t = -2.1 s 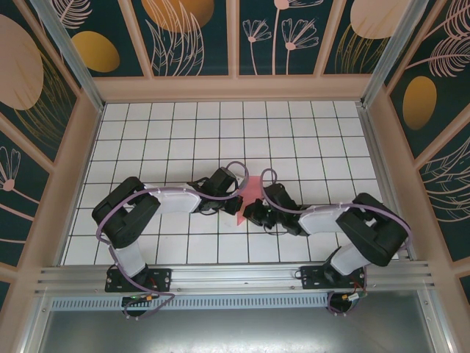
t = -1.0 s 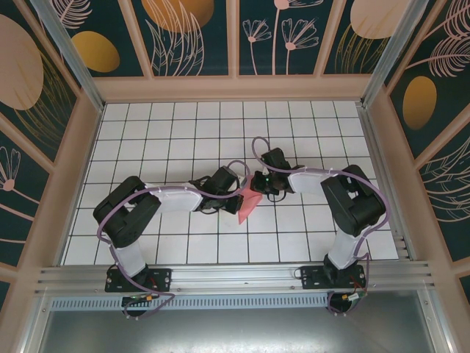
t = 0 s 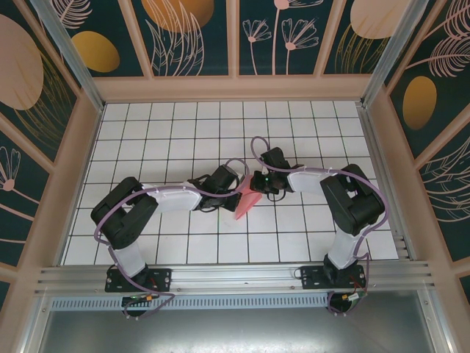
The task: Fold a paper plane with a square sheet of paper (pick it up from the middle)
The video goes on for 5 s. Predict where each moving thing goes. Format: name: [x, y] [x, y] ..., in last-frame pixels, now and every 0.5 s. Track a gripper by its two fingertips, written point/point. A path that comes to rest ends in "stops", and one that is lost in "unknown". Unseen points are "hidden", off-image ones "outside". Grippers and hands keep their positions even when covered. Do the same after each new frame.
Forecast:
robot's right gripper: [253, 187]/[254, 187] [253, 186]/[254, 187] [253, 186]/[255, 186] [251, 206]/[252, 207] [240, 216]/[240, 216] [237, 219]/[238, 219] [238, 214]/[239, 215] [244, 208]/[245, 209] [246, 210]/[247, 211] [251, 197]/[252, 198] [252, 201]/[253, 202]

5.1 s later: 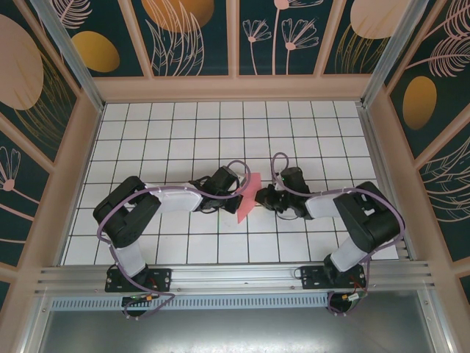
robot's left gripper: [238, 202]/[238, 202] [237, 202]/[238, 202] [237, 202]/[238, 202] [237, 202]/[238, 202] [233, 201]/[236, 202] [247, 194]/[251, 195] [248, 211]/[251, 211] [243, 214]/[244, 214] stops
robot's right gripper: [254, 198]/[255, 199] [257, 196]/[258, 197] [261, 189]/[263, 190] [250, 191]/[252, 192] [254, 197]/[255, 198] [254, 197]/[255, 198] [254, 197]/[255, 198] [255, 196]/[256, 197] [246, 197]/[246, 197] [250, 202]/[250, 202] [262, 190]/[263, 190]

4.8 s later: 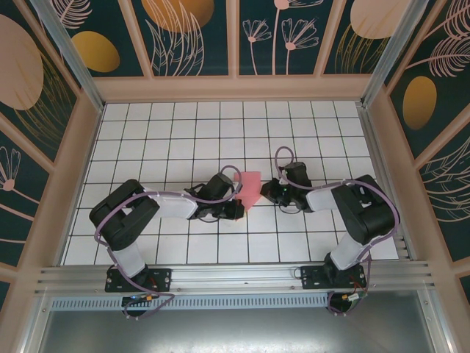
pink sheet of paper: [246, 190] [246, 190] [246, 191] [245, 191] [245, 191] [245, 191] [245, 192] [245, 192] [244, 195] [244, 198] [243, 200]
robot's left gripper: [242, 213]/[242, 213] [242, 213]/[242, 213] [241, 213]/[242, 213] [237, 209]/[240, 209] [246, 205]/[247, 205] [244, 213]/[246, 213] [240, 217]/[241, 217] [224, 220]/[226, 220] [222, 205]/[223, 204] [227, 205]/[228, 204] [235, 203]/[237, 202]
robot's right gripper: [261, 191]/[261, 192] [249, 188]/[250, 188] [247, 199]/[247, 200] [247, 199]/[248, 200] [247, 199]/[247, 199] [247, 199]/[247, 200] [247, 199]/[248, 200] [247, 199]/[248, 200] [242, 208]/[243, 209] [244, 199]/[246, 201] [255, 202]/[260, 205]

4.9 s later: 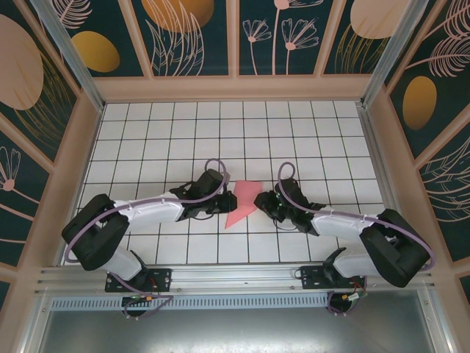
robot's left gripper: [233, 204]/[236, 204] [234, 203]/[237, 203] [228, 207]/[237, 207] [233, 211]/[245, 214] [231, 210]/[242, 213] [230, 210]/[242, 213] [231, 211]/[243, 214] [230, 212]/[243, 216] [230, 210]/[244, 216] [231, 212]/[239, 216] [235, 214]/[237, 215]
robot's right gripper: [256, 201]/[260, 204] [254, 204]/[259, 208] [250, 196]/[254, 200] [247, 192]/[252, 196] stops

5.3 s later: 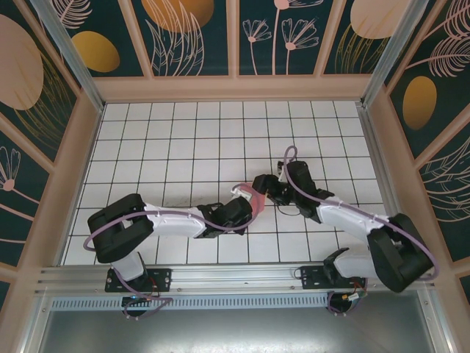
robot's right gripper: [253, 184]/[262, 190] [256, 196]/[259, 198] [250, 200]/[252, 201] [248, 202]/[249, 203] [247, 203]/[249, 204] [246, 201]/[248, 203] [245, 202]/[247, 203] stops

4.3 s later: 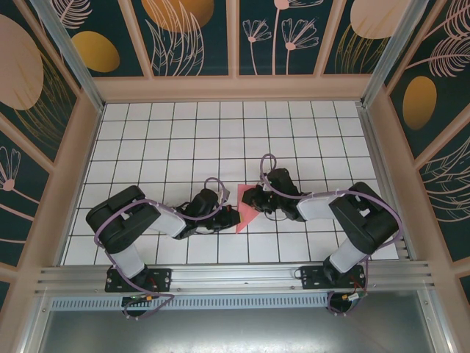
robot's left gripper: [241, 220]/[242, 220] [241, 220]/[242, 220] [240, 220]/[240, 220] [237, 224]/[239, 223] [237, 226]/[239, 226] [236, 224]/[240, 223] [237, 221]/[240, 220] [237, 223]/[238, 223] [236, 226]/[237, 225] [228, 218]/[231, 218] [241, 211]/[241, 210]

